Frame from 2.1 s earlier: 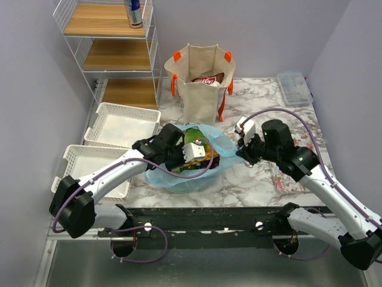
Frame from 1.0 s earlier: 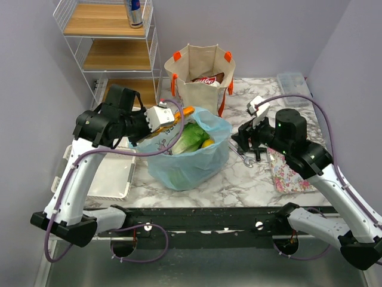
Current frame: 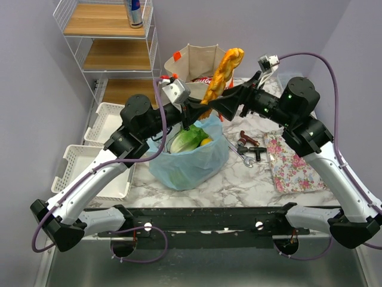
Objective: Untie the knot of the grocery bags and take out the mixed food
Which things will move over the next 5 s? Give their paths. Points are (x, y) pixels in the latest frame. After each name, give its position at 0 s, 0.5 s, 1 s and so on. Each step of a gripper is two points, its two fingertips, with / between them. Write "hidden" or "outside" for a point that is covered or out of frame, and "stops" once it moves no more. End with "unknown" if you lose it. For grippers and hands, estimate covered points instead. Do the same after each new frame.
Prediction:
braided bread loaf: (221, 84) (221, 78) (269, 81) (306, 141) (298, 155) (300, 159) stops
yellow pear: (207, 143) (207, 143) (207, 143) (207, 143) (207, 143) (206, 144) (203, 146) hidden hidden (202, 154) (202, 154)
robot's left gripper: (209, 103)/(210, 105) (211, 100)/(219, 112) (184, 97)/(200, 118) (176, 108)/(191, 128) (175, 114)/(189, 135) (174, 132)/(183, 150) (187, 175)/(187, 185) (192, 173)/(191, 191) (190, 170)/(190, 189) (180, 170)/(182, 187) (181, 144)/(189, 159)
robot's right gripper: (209, 101)/(222, 92) (216, 92)/(216, 92) (268, 91)/(269, 91) (308, 147)/(309, 147) (301, 161)/(303, 160) (296, 151)/(314, 148) (249, 115)/(262, 106) (187, 129)/(198, 116) (182, 131)/(197, 119) (208, 146)/(208, 146) (216, 144)/(216, 143)

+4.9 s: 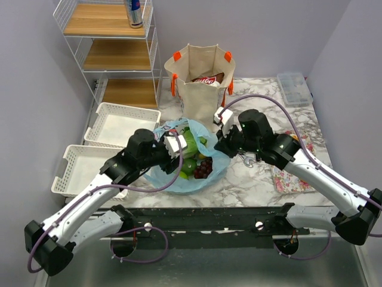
light blue plastic bag: (188, 157) (189, 156) (189, 154) (189, 154) (189, 152) (188, 151) stops
romaine lettuce: (188, 143) (188, 142) (191, 142) (193, 147) (187, 137) (137, 99) (124, 105) (114, 115) (112, 124) hidden (112, 126)
yellow pear: (202, 154) (204, 155) (206, 154) hidden (206, 150) (206, 151) (206, 150) (206, 150) (206, 149) (205, 150) (205, 146)
robot's left gripper: (178, 148)/(185, 162) (183, 140)/(191, 157) (189, 144)/(191, 148) (191, 145)/(192, 147) (176, 142)/(176, 146) (125, 102)/(128, 105) (107, 114)/(111, 115) (105, 119)/(109, 119) (99, 119)/(119, 122) (150, 115)/(164, 129) (165, 126)/(166, 126)
robot's right gripper: (214, 146)/(215, 146) (220, 142)/(220, 142) (220, 142)/(220, 142) (220, 139)/(221, 139) (224, 136)/(224, 136) (224, 136)/(224, 136) (225, 136)/(225, 136) (225, 135)/(225, 135) (225, 135)/(225, 135) (222, 136)/(222, 136) (220, 128)/(220, 128)

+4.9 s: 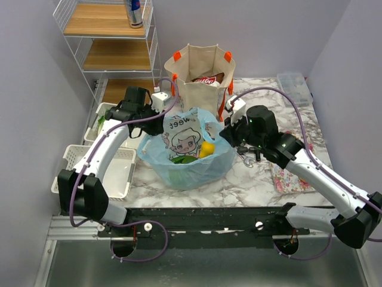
light blue plastic bag: (187, 149) (187, 137) (177, 154) (179, 153) (181, 151) (185, 160) (190, 161) (190, 162) (188, 163) stops
light green apple: hidden (169, 152) (165, 167) (166, 166) (167, 164) (170, 168) hidden hidden hidden hidden hidden
dark green lime: (189, 163) (180, 143) (175, 151) (174, 151) (174, 151) (184, 156) (185, 157) hidden hidden hidden hidden
bunch of dark red grapes: hidden (197, 149) (192, 152) (193, 151) (195, 151) (202, 165) stops
yellow pear: (206, 149) (199, 129) (191, 131) (192, 131) (195, 132) (201, 149) hidden hidden hidden (203, 150) (203, 150)
green chili pepper: (183, 158) (178, 133) hidden hidden (173, 142) (182, 149) (183, 150) hidden hidden (183, 150) (183, 150)
robot's left gripper: (162, 130)/(164, 131) (169, 121)/(169, 121) (168, 155)/(168, 155) (168, 153)/(168, 154) (156, 135)/(156, 135) (153, 138)/(162, 152) (183, 166)/(182, 181) (175, 176)/(175, 181) (180, 163)/(181, 180) (173, 161)/(176, 179) (188, 147)/(190, 164)
robot's right gripper: (220, 132)/(220, 132) (227, 131)/(229, 129) (208, 132)/(223, 115) (175, 126)/(189, 108) (212, 131)/(212, 131) (217, 158)/(217, 158) (215, 164)/(216, 164) (216, 158)/(216, 158) stops

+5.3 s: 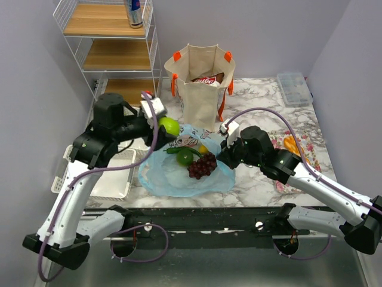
light blue plastic bag: (187, 162) (187, 162) (187, 162) (189, 161) (189, 160) (189, 160) (188, 161) (188, 159) (191, 154) stops
light green apple: (169, 127) (115, 162) hidden hidden hidden (82, 172) hidden (80, 172) (80, 172) (80, 172) hidden
yellow pear: (203, 150) (203, 150) (204, 150) (204, 150) (204, 150) (204, 150) (204, 149) (205, 146) stops
robot's left gripper: (169, 121)/(178, 137) (88, 154)/(105, 156) (74, 169)/(90, 173) (68, 161)/(85, 166) (76, 162)/(95, 170) (76, 133)/(98, 146) (170, 141)/(173, 163) (187, 153)/(182, 173) (191, 151)/(185, 168) (198, 143)/(195, 156) (148, 119)/(157, 131)
robot's right gripper: (217, 156)/(217, 156) (218, 156)/(218, 155) (218, 155)/(218, 155) (217, 156)/(217, 156) (216, 157)/(216, 156) (216, 156)/(216, 156) (216, 154)/(216, 154) (215, 150)/(215, 150) (217, 148)/(217, 148) stops

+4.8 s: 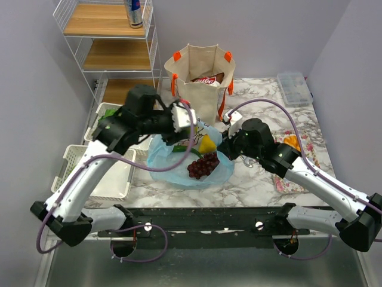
bunch of dark red grapes: (203, 166) (203, 166) (203, 166) (203, 166) (203, 166) (203, 166) (203, 166) (203, 166) (203, 166) (207, 160) (211, 154)
robot's left gripper: (188, 120)/(191, 136) (111, 156)/(123, 163) (104, 163)/(114, 169) (95, 156)/(109, 166) (89, 153)/(103, 163) (87, 149)/(104, 163) (148, 125)/(156, 141) (201, 161)/(201, 178) (207, 154)/(211, 171) (209, 158)/(210, 167) (215, 155)/(215, 156)
robot's right gripper: (218, 147)/(218, 147) (218, 146)/(219, 146) (219, 146)/(219, 146) (219, 146)/(220, 146) (220, 146)/(220, 146) (220, 145)/(220, 145) (220, 146)/(220, 145) (224, 157)/(224, 157) (229, 152)/(229, 152) (236, 145)/(236, 145) (232, 145)/(232, 144)

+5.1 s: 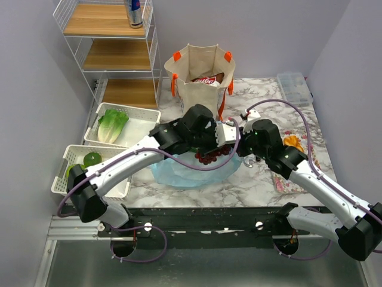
light blue plastic bag: (196, 154) (195, 152) (195, 152) (195, 151) (195, 151) (195, 150) (197, 150) (197, 150) (197, 149) (198, 147) (198, 146)
dark green lime: (93, 160) (93, 160) hidden hidden hidden hidden hidden (84, 158) stops
bunch of dark red grapes: (213, 152) (163, 114) (97, 158) (99, 170) (96, 173) (94, 175) hidden (87, 180) hidden hidden hidden
yellow pear: hidden (205, 141) (205, 141) (205, 141) (205, 141) (205, 141) (206, 141) (207, 140) (211, 138) (215, 134) (220, 131)
robot's left gripper: (220, 147)/(220, 148) (164, 109)/(164, 109) (99, 150)/(100, 150) (97, 169)/(97, 170) (87, 165)/(95, 175) (95, 131)/(110, 150) (188, 140)/(188, 164) (202, 132)/(210, 149) (200, 140)/(214, 149) (200, 142)/(210, 147) (209, 136)/(215, 141)
robot's right gripper: (231, 144)/(231, 144) (230, 141)/(230, 141) (230, 141)/(230, 141) (230, 140)/(230, 140) (229, 139)/(229, 139) (226, 139)/(226, 139) (224, 143)/(224, 143) (226, 141)/(226, 140) (232, 135)/(233, 135) stops

